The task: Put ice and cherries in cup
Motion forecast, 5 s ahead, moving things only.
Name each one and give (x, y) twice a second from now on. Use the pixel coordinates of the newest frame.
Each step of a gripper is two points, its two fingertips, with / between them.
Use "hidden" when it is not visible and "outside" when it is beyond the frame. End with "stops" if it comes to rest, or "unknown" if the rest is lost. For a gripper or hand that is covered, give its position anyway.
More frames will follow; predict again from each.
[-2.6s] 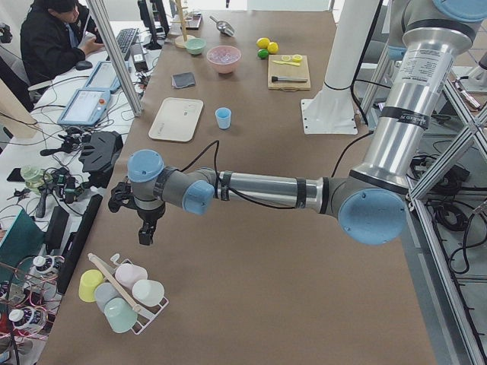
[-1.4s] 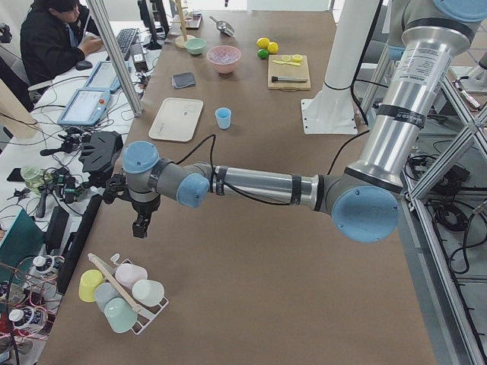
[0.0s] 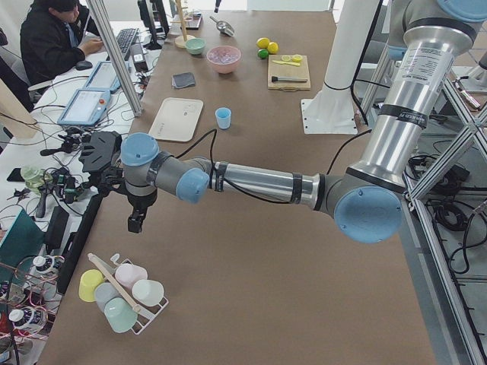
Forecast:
ice cube: (226, 59) (226, 59) (226, 59) (226, 59) (226, 59) (226, 59) (226, 59) (226, 59) (224, 56) (218, 49) (211, 44)
robot's right gripper: (216, 14)/(217, 8) (217, 39)/(219, 32) (223, 53)/(225, 44) (225, 57)/(226, 49) (225, 59)/(226, 51) (225, 60)/(227, 52) (226, 62)/(227, 53) (227, 63)/(228, 57) (226, 62)/(227, 57) (221, 54)/(222, 49) (211, 46)/(212, 42)

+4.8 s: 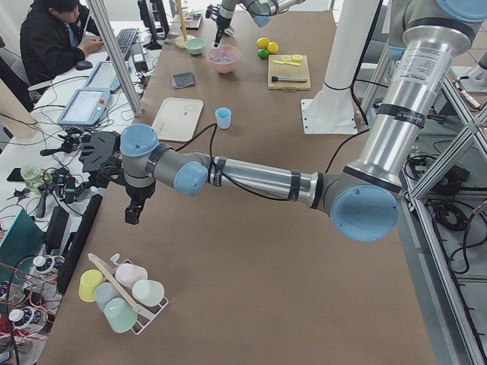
ice cube: (214, 45) (206, 43) (208, 54) (213, 71) (217, 88) (218, 99) (218, 103) hidden hidden hidden hidden
robot's left gripper: (135, 222)/(147, 199) (135, 221)/(147, 198) (134, 217)/(146, 194) (136, 216)/(149, 193) (139, 218)/(151, 194) (143, 220)/(155, 197) (146, 225)/(157, 200) (147, 226)/(158, 202) (145, 222)/(157, 198) (137, 195)/(148, 173) (153, 168)/(166, 150)
robot's right gripper: (215, 47)/(216, 43) (206, 46)/(208, 42) (207, 56)/(207, 52) (213, 75)/(213, 71) (219, 95)/(218, 91) (221, 104)/(220, 100) (219, 110)/(218, 105) (220, 111)/(218, 106) (224, 111)/(220, 101) (223, 83)/(219, 75) (220, 49)/(218, 42)

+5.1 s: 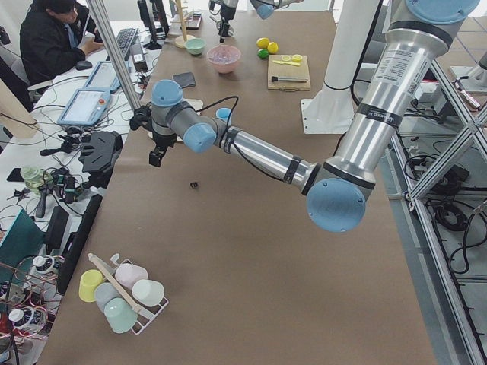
dark cherries: (194, 185) (194, 185) (194, 185) (194, 185) (194, 185) (194, 185) (194, 185) (191, 181) (185, 174) hidden hidden
robot's left gripper: (157, 166)/(170, 148) (174, 167)/(187, 151) (186, 176)/(199, 163) (185, 191)/(198, 179) (184, 190)/(197, 179) (186, 188)/(199, 177) (190, 189)/(200, 181) (191, 186)/(195, 183) (182, 167)/(185, 164) (190, 128)/(193, 125) (210, 110)/(212, 108)
robot's right gripper: (221, 44)/(219, 37) (229, 30)/(228, 22) stops

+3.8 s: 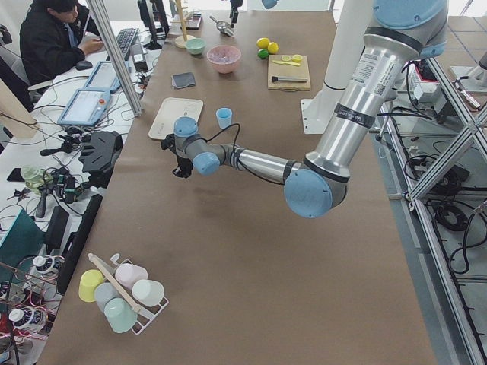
dark cherries: (185, 174) hidden hidden hidden hidden hidden hidden hidden (224, 116) stops
robot's left gripper: (185, 176)/(188, 173) (185, 139)/(188, 136) (204, 113)/(206, 111) (219, 108)/(220, 106) (220, 111)/(224, 106) (214, 111)/(225, 99) (190, 123)/(202, 109) (154, 157)/(169, 142) (137, 213)/(148, 189) (145, 254)/(153, 227) (146, 251)/(153, 224)
robot's right gripper: (231, 28)/(230, 20) (231, 29)/(230, 20) (230, 30)/(229, 21) (230, 30)/(229, 21) (230, 30)/(229, 21) (230, 30)/(229, 21) (229, 26)/(228, 18) (226, 18)/(226, 11) (223, 12)/(223, 5) (224, 10)/(223, 3) (220, 10)/(220, 3)

